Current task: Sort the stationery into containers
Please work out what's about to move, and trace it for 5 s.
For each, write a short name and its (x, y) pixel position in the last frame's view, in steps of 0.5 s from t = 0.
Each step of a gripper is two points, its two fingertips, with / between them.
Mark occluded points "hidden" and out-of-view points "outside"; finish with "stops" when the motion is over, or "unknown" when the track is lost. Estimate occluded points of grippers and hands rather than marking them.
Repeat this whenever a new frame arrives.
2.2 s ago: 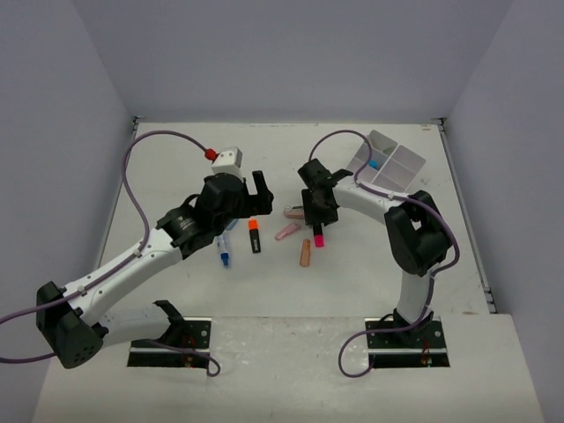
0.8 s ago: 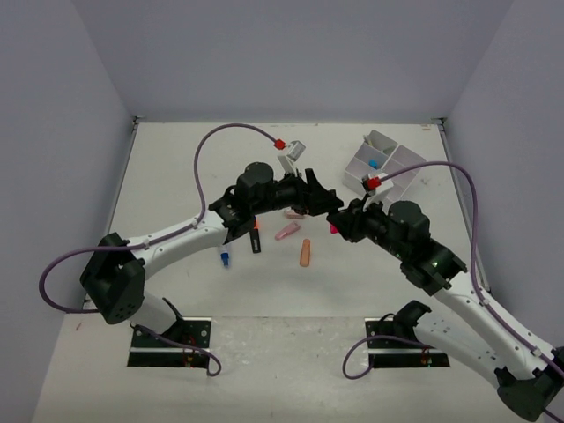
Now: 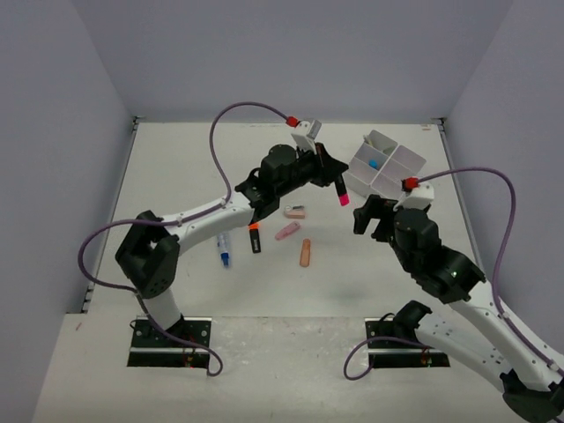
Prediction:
black highlighter with pink cap: (340, 188) (364, 144) (360, 145) (372, 158) stops
black highlighter with orange cap: (254, 236) (254, 236) (254, 236) (254, 236) (254, 236) (254, 236) (264, 233) (289, 218) (304, 193) (322, 171) (342, 151)
robot's left gripper: (345, 165)/(346, 166) (365, 127)/(366, 127) (358, 127)/(364, 128) (334, 132)/(363, 134) (162, 158)/(189, 136) (170, 202)/(203, 189) (184, 208)/(218, 198) (263, 199)/(290, 198) (306, 203)/(308, 203) (336, 140)/(340, 140) (355, 128)/(358, 129)
robot's right gripper: (356, 210)/(389, 214) (391, 206)/(423, 218) (390, 206)/(422, 217) (368, 207)/(401, 213) (276, 221)/(297, 218) (250, 238)/(265, 235) (260, 243)/(267, 242) (285, 227)/(291, 223) (297, 222)/(304, 218) (350, 213)/(381, 216) (368, 219)/(399, 224)

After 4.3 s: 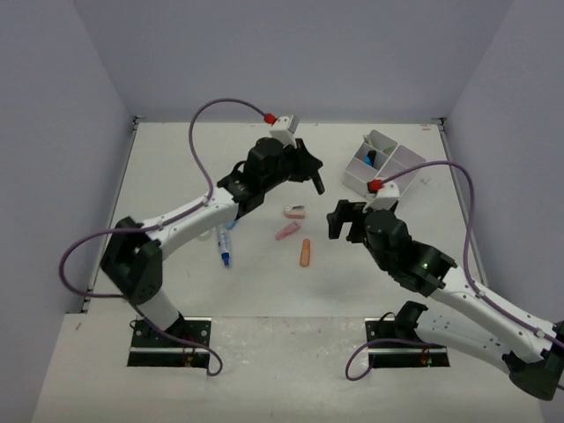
black highlighter with orange cap: (315, 177) (335, 158) (356, 138) (358, 143) (360, 148) (362, 152) stops
translucent orange correction tape: (305, 253) (305, 253) (305, 253) (305, 253) (305, 253) (305, 253) (307, 256) (313, 246) (328, 223) (348, 177) (357, 153)
robot's left gripper: (318, 163)/(321, 163) (352, 134)/(355, 134) (358, 129)/(361, 129) (350, 139)/(370, 142) (271, 119)/(304, 111) (222, 199)/(254, 192) (220, 209)/(252, 203) (294, 218)/(315, 218) (326, 228)/(327, 228) (353, 154)/(355, 154) (357, 147)/(359, 147)
robot's right gripper: (328, 215)/(360, 213) (370, 216)/(401, 222) (370, 220)/(401, 224) (369, 221)/(401, 224) (324, 231)/(351, 231) (295, 249)/(314, 248) (299, 256)/(305, 256) (310, 241)/(316, 239) (320, 234)/(326, 233) (350, 229)/(383, 234) (371, 227)/(404, 234)

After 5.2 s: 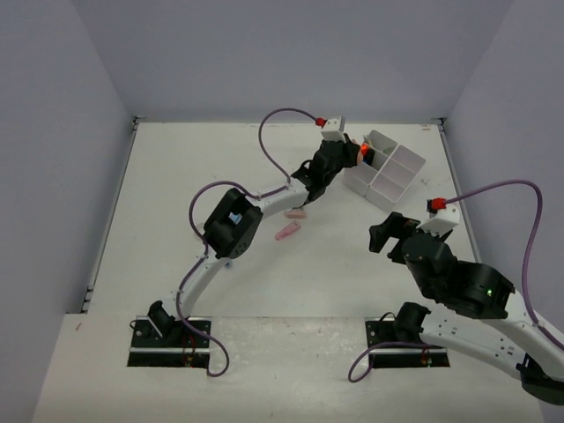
translucent orange correction tape: (358, 153) hidden (360, 174) stops
translucent pink correction tape: (287, 231) (287, 231) (287, 231) (287, 231) hidden hidden (297, 232) (300, 229) (331, 180) (352, 158) (356, 165)
robot's left gripper: (356, 148)/(358, 148) (350, 160)/(352, 160) (331, 154)/(357, 155) (204, 176)/(234, 160) (202, 208)/(234, 199) (204, 211)/(236, 203) (244, 215)/(271, 212) (300, 220)/(307, 220) (332, 173)/(335, 174) (355, 152)/(358, 152) (354, 152)/(364, 153)
robot's right gripper: (372, 226)/(405, 234) (370, 226)/(404, 233) (359, 226)/(388, 230) (283, 223)/(312, 229) (272, 231)/(288, 237) (288, 240)/(293, 242) (306, 252)/(311, 252) (300, 238)/(305, 236) (321, 240)/(353, 239) (384, 234)/(411, 245) (380, 236)/(410, 247)

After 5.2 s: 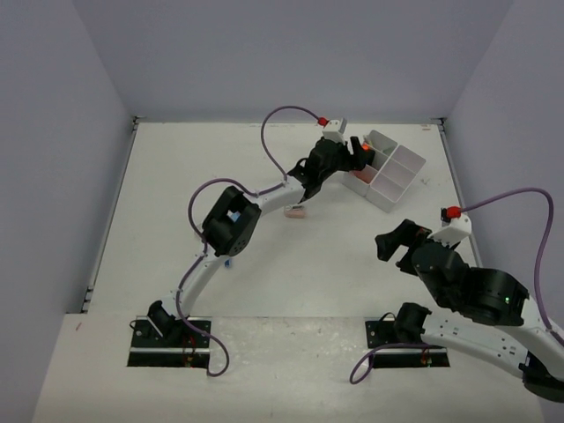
translucent blue correction tape: (234, 218) (234, 218) (234, 218) (234, 218) (234, 218) (267, 212) (296, 208) (303, 211) (325, 198) (362, 172) (369, 172)
robot's left gripper: (351, 153)/(370, 155) (297, 141)/(327, 136) (211, 206)/(241, 206) (223, 218)/(244, 221) (233, 216)/(239, 217) (262, 212)/(268, 214) (296, 206)/(300, 210) (304, 208)/(308, 212) (296, 194)/(314, 211) (252, 205)/(279, 213) (244, 215)/(271, 223)
robot's right gripper: (378, 236)/(408, 246) (346, 230)/(379, 236) (317, 232)/(349, 229) (311, 231)/(342, 226) (311, 231)/(342, 227) (316, 218)/(343, 219) (310, 199)/(327, 203) (307, 199)/(312, 201) (318, 196)/(320, 196) (370, 157)/(371, 158) (376, 160)/(378, 160)

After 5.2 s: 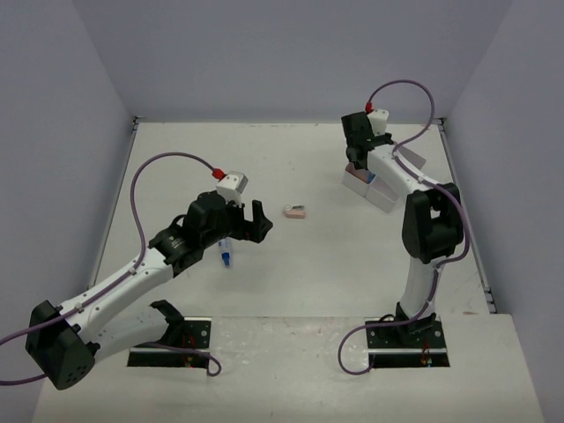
small pink stapler: (294, 211) (294, 211) (294, 211) (294, 211) (294, 211) (295, 211) (295, 210) (292, 213) (285, 220) (296, 212) (300, 208)
robot's left gripper: (243, 216)/(271, 224) (228, 224)/(258, 225) (214, 221)/(246, 214) (227, 220)/(257, 209) (263, 224)/(284, 204) (278, 226)/(295, 206) (290, 213)/(293, 209) (286, 215)/(288, 213) (282, 221)/(284, 220) (293, 212)/(295, 210) (296, 213)/(297, 212)
robot's right gripper: (365, 158)/(380, 161) (344, 156)/(361, 159) (290, 208)/(316, 197) (297, 220)/(317, 201) (346, 187)/(380, 186) (347, 203)/(380, 201) (345, 205)/(377, 202) (333, 210)/(362, 208) (307, 216)/(327, 216) (297, 216)/(309, 216) (299, 216)/(305, 215)

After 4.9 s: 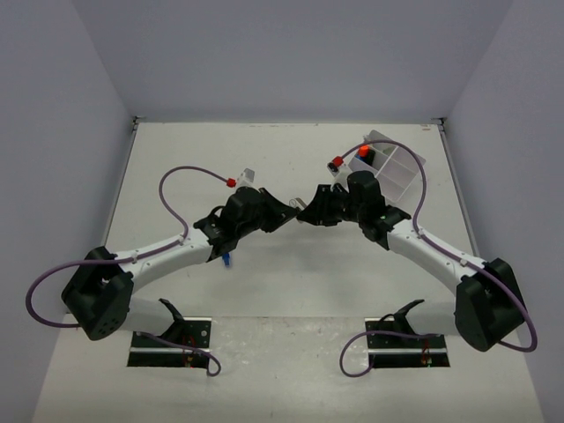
small pink stapler: (299, 210) (304, 202) (315, 200) (353, 185) hidden hidden hidden (390, 193) hidden hidden hidden
robot's left gripper: (295, 213)/(297, 212) (289, 219)/(303, 207) (293, 203)/(313, 188) (275, 204)/(299, 193) (248, 210)/(275, 207) (236, 219)/(263, 223) (231, 222)/(259, 228) (224, 223)/(254, 226) (197, 235)/(226, 222) (208, 245)/(231, 233) (221, 243)/(228, 239)
robot's right gripper: (299, 216)/(305, 215) (300, 214)/(306, 213) (312, 208)/(318, 208) (351, 199)/(358, 202) (383, 185)/(391, 184) (390, 188)/(397, 183) (392, 194)/(398, 189) (383, 199)/(407, 181) (350, 169)/(383, 156) (313, 210)/(336, 204) (305, 215)/(319, 205)

